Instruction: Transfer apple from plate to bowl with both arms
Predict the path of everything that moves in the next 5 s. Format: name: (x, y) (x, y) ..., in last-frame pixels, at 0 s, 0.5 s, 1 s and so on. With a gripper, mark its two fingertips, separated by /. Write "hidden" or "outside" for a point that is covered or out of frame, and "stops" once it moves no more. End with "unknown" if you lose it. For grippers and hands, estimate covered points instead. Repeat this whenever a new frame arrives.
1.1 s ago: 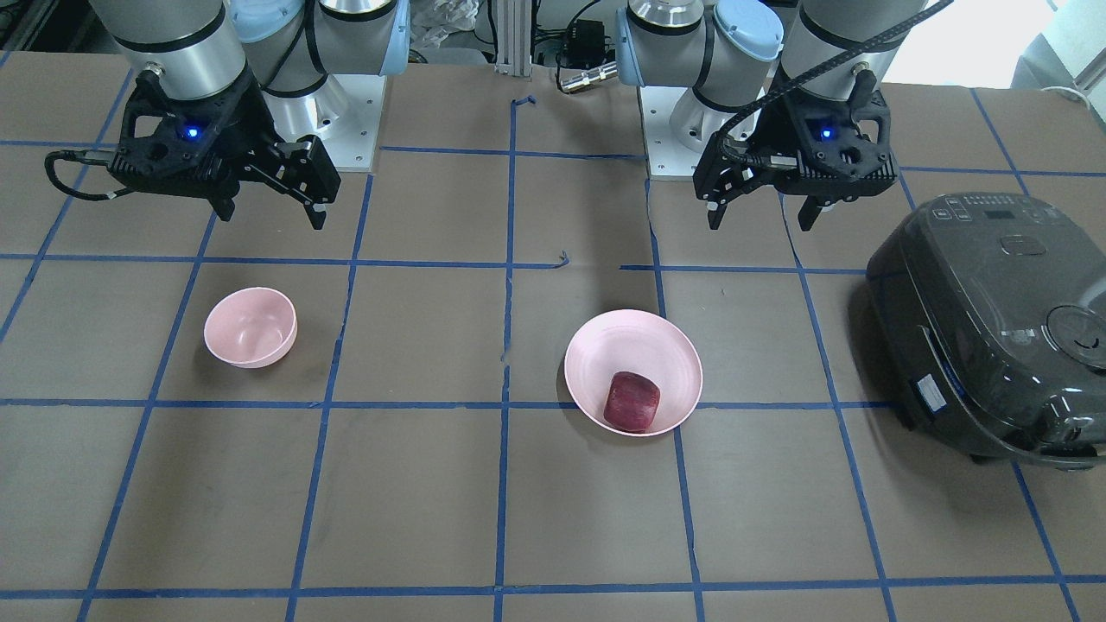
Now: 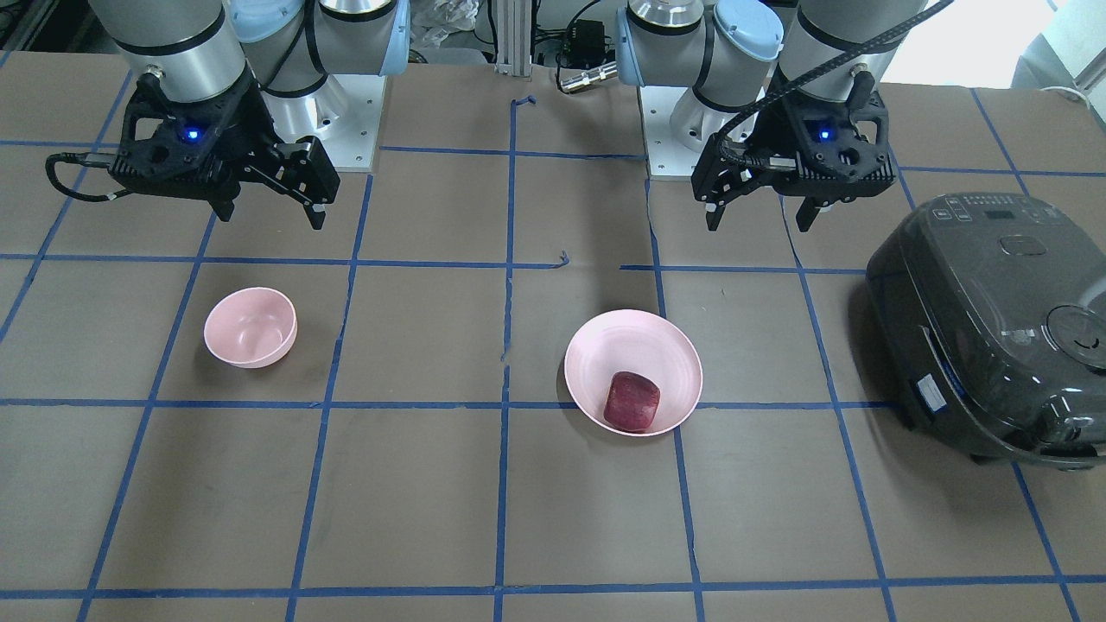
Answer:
small pink bowl: (251, 327) (251, 327) (251, 327) (251, 327) (251, 327) (251, 327) (251, 327) (251, 327) (254, 325) (260, 321) (312, 320)
robot's left gripper: (795, 227)/(714, 227) (795, 227)/(713, 227) (798, 237)/(715, 236) (799, 242)/(716, 243) (764, 281)/(683, 280) (710, 364)/(639, 360) (683, 393)/(619, 390) (662, 403)/(601, 397) (653, 416)/(604, 410) (652, 410)/(601, 404) (667, 392)/(613, 386)
robot's right gripper: (317, 223)/(234, 216) (317, 224)/(234, 216) (317, 224)/(234, 217) (317, 224)/(234, 217) (317, 229)/(235, 222) (257, 258)/(176, 253) (201, 298)/(134, 298) (230, 324)/(170, 325) (244, 327)/(198, 327) (229, 324)/(222, 324) (271, 318)/(269, 317)

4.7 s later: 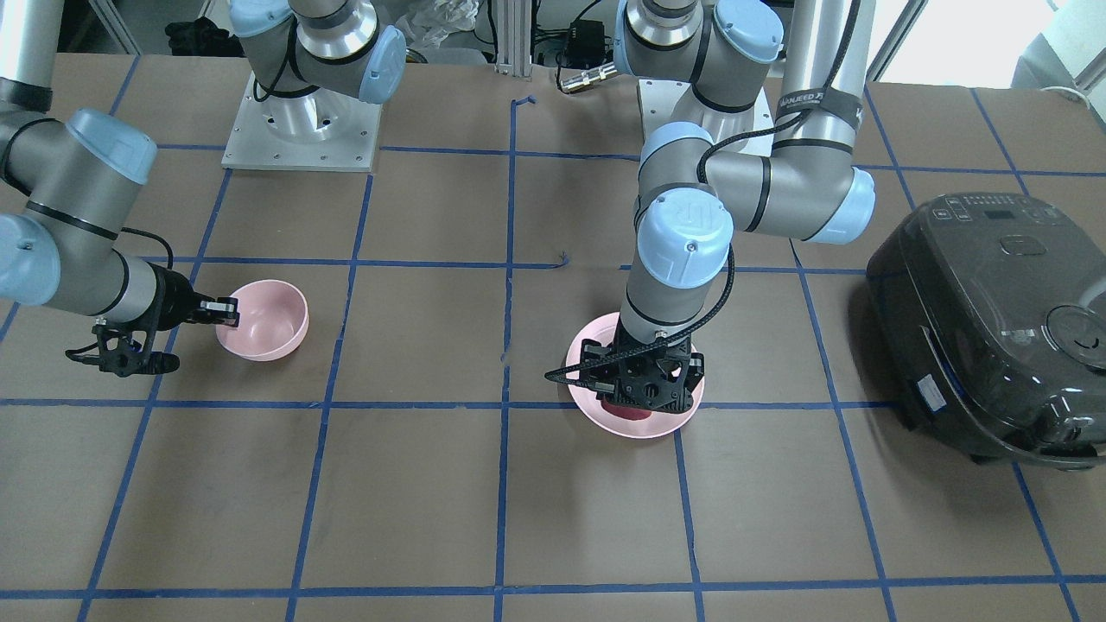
dark red apple: (633, 394) (650, 382) (621, 371) (562, 347) (495, 319) (437, 301) (408, 310) (405, 326) stops
small pink bowl: (263, 320) (356, 320) (401, 327) stops
robot's left gripper: (655, 401)/(603, 395) (678, 387)/(623, 382) (656, 378)/(600, 372) (605, 364)/(549, 358) (534, 332)/(478, 327) (461, 305)/(407, 305) (436, 315)/(384, 319) (435, 325)/(383, 330) (437, 323)/(373, 328) (492, 279)/(420, 280) (664, 251)/(582, 249)
robot's right gripper: (237, 320)/(234, 320) (324, 317)/(322, 317) (373, 318)/(370, 318) (391, 325)/(359, 322) (305, 340)/(239, 334) (223, 313)/(151, 305) (209, 307)/(136, 296) (195, 304)/(119, 291) (190, 307)/(113, 294) (189, 305)/(111, 292) (228, 276)/(141, 269)

